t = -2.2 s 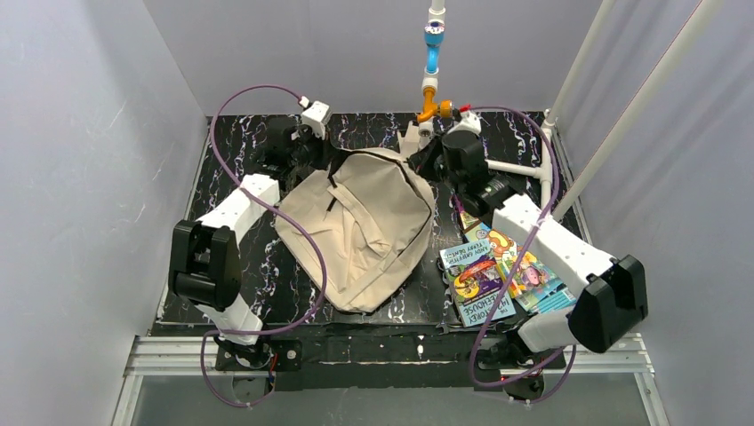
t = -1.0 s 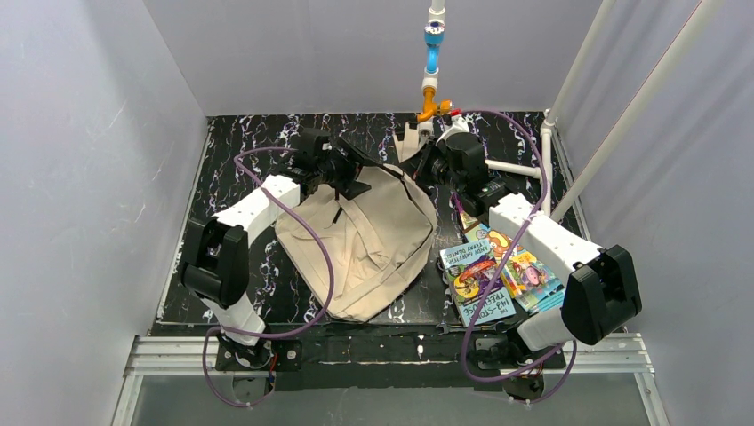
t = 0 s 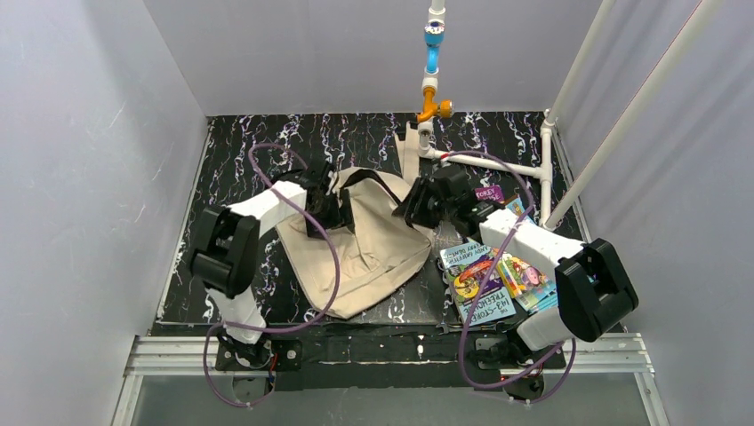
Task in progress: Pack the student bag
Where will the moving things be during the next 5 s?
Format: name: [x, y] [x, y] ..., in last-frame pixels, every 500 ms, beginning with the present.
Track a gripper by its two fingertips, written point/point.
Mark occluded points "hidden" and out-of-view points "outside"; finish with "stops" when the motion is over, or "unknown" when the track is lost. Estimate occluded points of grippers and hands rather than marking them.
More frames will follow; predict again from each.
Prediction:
beige backpack: [355, 242] [336, 242] [317, 241] [307, 241] stops
robot's left gripper: [326, 238]/[352, 231] [310, 207]/[336, 216] [321, 199]/[347, 199] [342, 232]/[360, 232] [348, 241]/[357, 241] [352, 244]/[353, 244] [352, 245]/[354, 245] [349, 248]/[355, 248] [351, 249]/[353, 249] [351, 248]/[354, 248] [346, 253]/[357, 255]
robot's right gripper: [394, 213]/[406, 218] [406, 224]/[431, 220] [366, 248]/[369, 247] [375, 250]/[387, 247] [379, 215]/[385, 215] [356, 217]/[368, 217] [357, 244]/[364, 241] [360, 238]/[360, 238] [354, 234]/[361, 233] [355, 240]/[355, 240] [351, 239]/[351, 239]

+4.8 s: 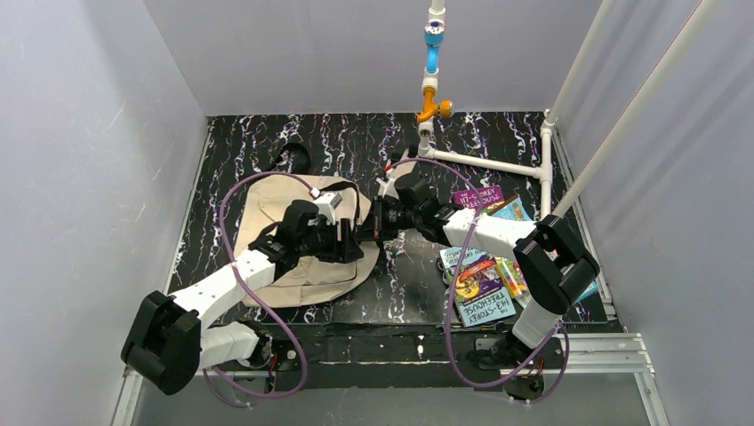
robot's left gripper: [347, 252]/[363, 254] [344, 257]/[347, 258] [344, 258]/[347, 258] [346, 254]/[349, 255] [345, 255]/[356, 258] [333, 246]/[357, 249] [339, 219]/[364, 220] [352, 202]/[376, 209] [358, 210]/[363, 211] stops
robot's right gripper: [353, 238]/[353, 238] [354, 236]/[354, 236] [358, 228]/[358, 228] [360, 199]/[360, 199] [361, 200]/[361, 200] [356, 214]/[368, 213] [393, 205]/[407, 205] [389, 216]/[401, 217] [379, 223]/[390, 223] [356, 238]/[367, 235] [352, 239]/[359, 237]

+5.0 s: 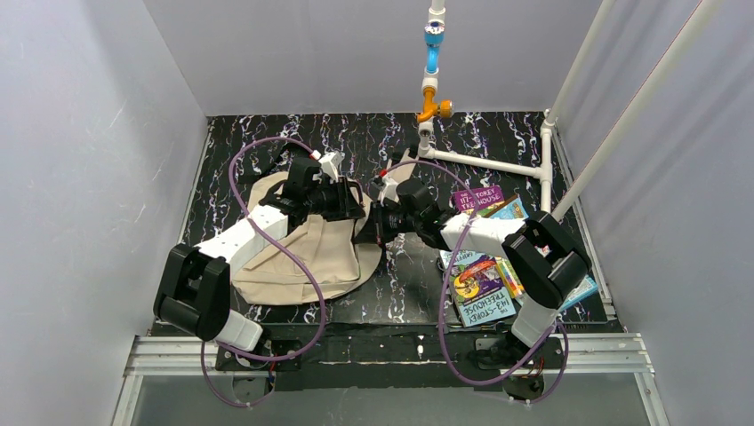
beige backpack: [307, 241] [307, 241] [307, 241] [307, 241] [307, 241] [307, 242] [307, 243] [306, 244] [306, 248] [318, 254] [321, 256]
robot's left gripper: [359, 214]/[365, 214] [347, 227]/[361, 226] [353, 237]/[355, 237] [349, 241]/[350, 241] [344, 244]/[346, 244] [342, 244]/[350, 244] [335, 220]/[367, 222] [354, 219]/[357, 220] [361, 226]/[363, 226] [372, 230]/[374, 230] [372, 235]/[373, 235]
robot's right gripper: [356, 239]/[356, 239] [362, 241]/[362, 241] [367, 240]/[367, 240] [370, 245]/[370, 245] [382, 248]/[384, 248] [367, 230]/[380, 226] [372, 235]/[389, 231] [390, 230]/[408, 227] [382, 231]/[399, 227] [378, 215]/[392, 218] [372, 211]/[384, 219]

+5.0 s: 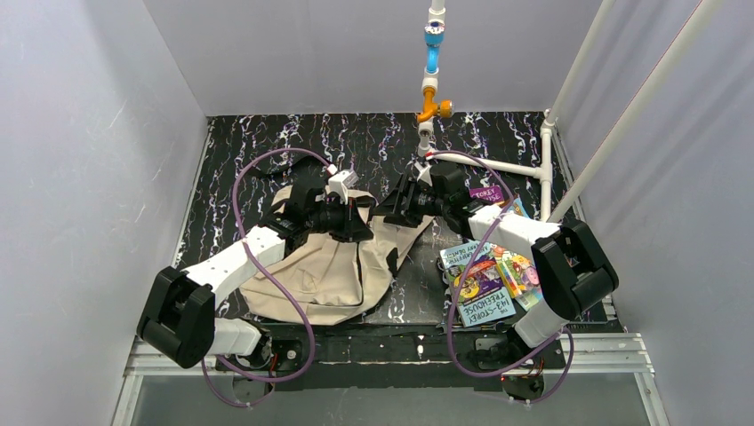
beige backpack: [322, 257] [322, 257] [322, 257] [322, 257] [322, 257] [323, 255] [329, 245] [331, 232] [323, 224] [319, 222] [316, 222]
robot's left gripper: [372, 234]/[373, 235] [372, 235]/[374, 236] [359, 233]/[369, 235] [361, 230]/[362, 230] [353, 234]/[355, 234] [361, 243]/[362, 243] [359, 265]/[361, 265] [341, 273]/[342, 273] [318, 271]/[320, 271] [337, 270]/[339, 270] [344, 269]/[345, 269]
robot's right gripper: [372, 212]/[384, 219] [372, 214]/[374, 215] [372, 216]/[372, 216] [372, 219]/[372, 219] [377, 218]/[377, 218] [380, 213]/[380, 213] [385, 192]/[385, 192] [391, 178]/[391, 178] [387, 181]/[387, 181] [375, 202]/[399, 203] [358, 247]/[374, 248]

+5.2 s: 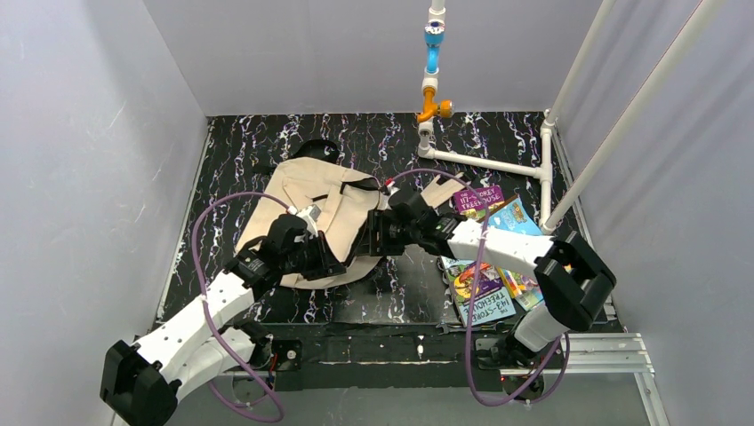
light blue Treehouse book: [477, 282] [477, 282] [477, 282] [477, 282] [477, 282] [477, 282] [477, 282] [477, 282] [477, 284] [455, 251] [408, 211]
robot's left gripper: [343, 269]/[345, 269] [341, 270]/[343, 270] [319, 270]/[321, 269] [309, 271]/[311, 270] [292, 275]/[318, 264] [371, 254]/[396, 257] [437, 228]/[457, 246] [444, 243]/[458, 251] [451, 257]/[453, 258] [428, 224]/[432, 225] [358, 201]/[363, 199]
robot's right gripper: [356, 250]/[370, 251] [352, 244]/[352, 244] [369, 240]/[369, 240] [377, 231]/[377, 231] [375, 235]/[382, 236] [438, 212]/[470, 212] [491, 209]/[525, 219] [478, 217]/[511, 226] [474, 215]/[505, 224] [456, 222]/[485, 228] [414, 213]/[430, 219]

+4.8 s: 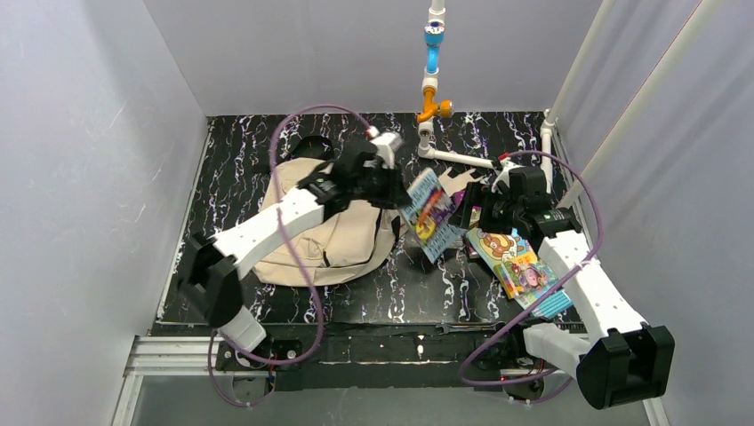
light blue Treehouse book: [431, 214] [381, 207] [382, 191] [383, 184] [384, 174] [387, 164] [384, 177] [373, 218] [359, 234] stops
robot's left gripper: [407, 201]/[411, 202] [349, 202]/[353, 200] [348, 186]/[351, 183] [354, 180]/[355, 177] [356, 173]/[357, 170] [357, 168]/[358, 164] [358, 157]/[358, 154] [350, 183]/[352, 180] [328, 241]/[332, 238] [322, 248]/[326, 245] [323, 250]/[327, 247]
robot's right gripper: [450, 220]/[477, 224] [405, 218]/[417, 227] [400, 211]/[404, 227] [401, 200]/[396, 218] [398, 204]/[401, 215] [400, 198]/[400, 208] [402, 188]/[396, 199] [407, 204]/[408, 208] [401, 232]/[414, 241] [388, 238]/[399, 247] [383, 241]/[384, 249]

